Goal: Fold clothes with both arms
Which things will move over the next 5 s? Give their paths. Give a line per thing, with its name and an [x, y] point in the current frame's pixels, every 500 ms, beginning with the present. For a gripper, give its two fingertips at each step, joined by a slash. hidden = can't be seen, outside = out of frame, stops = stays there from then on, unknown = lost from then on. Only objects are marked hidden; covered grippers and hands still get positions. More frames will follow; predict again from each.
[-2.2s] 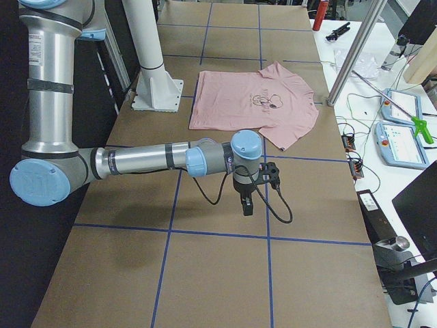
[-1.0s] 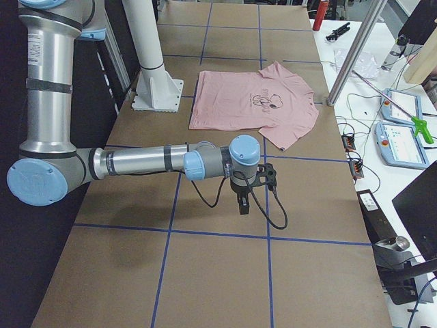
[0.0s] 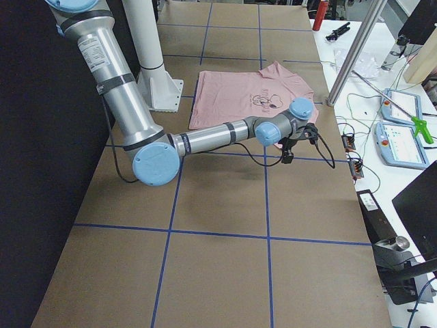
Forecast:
robot's left gripper: outside outside outside outside outside outside outside outside outside outside [261, 14]/[260, 18]
robot's right gripper: [279, 145]/[283, 162] [287, 136]/[286, 149] [284, 141]/[283, 151] [285, 143]/[284, 152] [285, 147]/[285, 152] [285, 148]/[284, 152] [286, 143]/[285, 143] [288, 124]/[288, 124] [284, 114]/[284, 115] [285, 107]/[285, 115] [281, 105]/[281, 119]

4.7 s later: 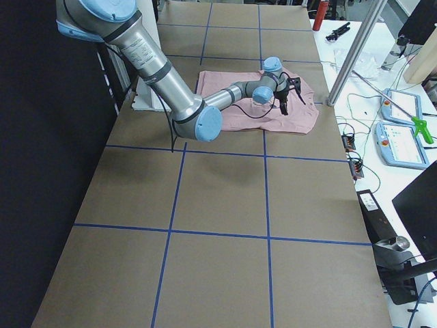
robot's left gripper: outside/[252, 1] [264, 25]/[264, 30] [274, 51]/[275, 57] [274, 61]/[274, 65] [275, 64]/[275, 65] [279, 63]/[279, 63] [279, 76]/[279, 76] [283, 79]/[283, 79] [270, 69]/[271, 72] [252, 61]/[253, 64] [250, 61]/[252, 64]
robot's right gripper: [286, 103]/[286, 114] [278, 109]/[278, 124] [272, 112]/[271, 127] [271, 113]/[271, 128] [271, 112]/[271, 128] [271, 112]/[271, 128] [271, 114]/[271, 130] [271, 114]/[271, 130] [266, 106]/[264, 121] [231, 101]/[225, 114] [203, 106]/[195, 116]

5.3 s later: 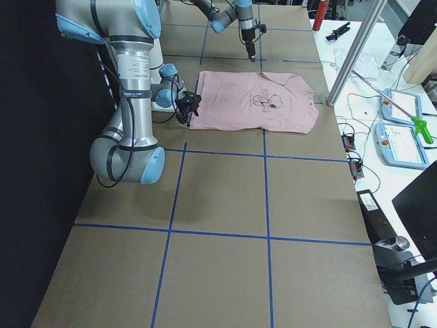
robot's left gripper: [251, 60]/[253, 63] [251, 60]/[253, 63] [251, 60]/[253, 63] [248, 60]/[252, 63] [225, 61]/[229, 65] [207, 69]/[211, 74] [204, 71]/[208, 77] [203, 72]/[206, 77] [203, 74]/[203, 74] [197, 65]/[197, 65] [207, 61]/[207, 61]
robot's right gripper: [197, 116]/[189, 126] [196, 121]/[189, 130] [195, 125]/[191, 129] [193, 124]/[192, 125] [192, 121]/[192, 121] [192, 119]/[192, 119] [192, 119]/[192, 119] [192, 118]/[192, 118] [191, 117]/[191, 118] [182, 111]/[181, 111] [197, 103]/[197, 103]

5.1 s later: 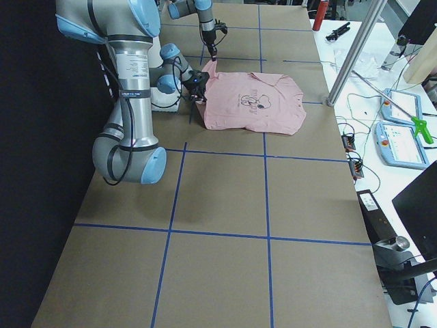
pink T-shirt: [250, 101] [259, 101] [268, 101] [272, 101] [272, 103] [272, 103] [272, 103] [272, 103] [272, 103] [273, 103] [261, 106]
robot's left gripper: [212, 62]/[212, 62] [250, 63]/[250, 63] [277, 58]/[277, 58] [289, 62]/[289, 62] [291, 65]/[292, 67] [290, 64]/[292, 67] [283, 59]/[285, 61] stops
robot's right gripper: [203, 102]/[203, 102] [254, 106]/[253, 106] [284, 112]/[284, 112] [295, 119]/[295, 119] [295, 125]/[294, 127] [293, 115]/[291, 122] [260, 117]/[255, 127] [242, 120]/[237, 130] [245, 121]/[241, 129] [246, 123]/[245, 125] [243, 120]/[243, 120]

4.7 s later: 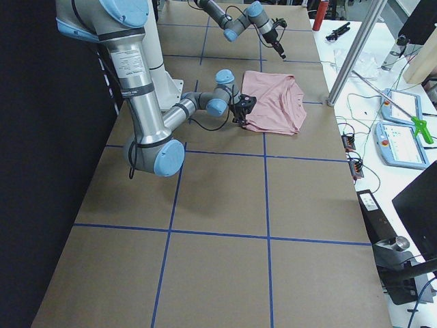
pink T-shirt: [273, 102] [255, 108] [236, 113] [220, 118] [211, 119] [210, 120] [210, 120] [210, 120] [210, 120] [212, 119] [218, 116]
robot's left gripper: [282, 58]/[284, 60] [282, 58]/[284, 60] [281, 58]/[284, 59] [280, 55]/[282, 56] [268, 53]/[271, 54] [240, 67]/[243, 69] [219, 80]/[221, 83] [217, 84]/[219, 88] [218, 85]/[219, 88] [222, 85]/[222, 86] [232, 81]/[232, 81]
robot's right gripper: [245, 123]/[245, 123] [241, 119]/[240, 119] [213, 111]/[213, 112] [169, 109]/[169, 110] [156, 111]/[151, 120] [194, 101]/[185, 114] [228, 100]/[219, 116] [233, 101]/[225, 117] stops

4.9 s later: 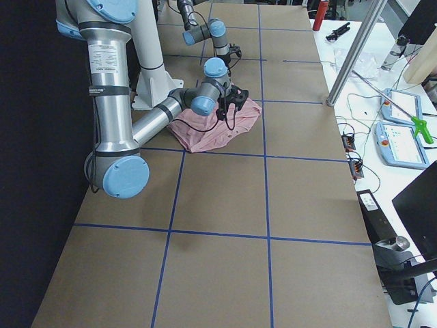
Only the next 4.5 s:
pink T-shirt: [214, 118] [239, 106] [247, 102] [252, 99] [255, 98] stops
robot's left gripper: [229, 82]/[229, 82] [264, 75]/[264, 75] [289, 73]/[289, 73] [285, 68]/[287, 70] [280, 65]/[282, 67] [279, 65]/[281, 67] [279, 65]/[281, 67] [279, 65]/[281, 67] [279, 65]/[281, 67] [273, 61]/[275, 62]
robot's right gripper: [234, 104]/[226, 119] [235, 105]/[226, 120] [236, 105]/[227, 120] [232, 97]/[224, 110] [223, 97]/[215, 106] [221, 102]/[215, 110] [221, 105]/[215, 112] [221, 107]/[216, 113] [219, 109]/[218, 109] [218, 107]/[218, 108]

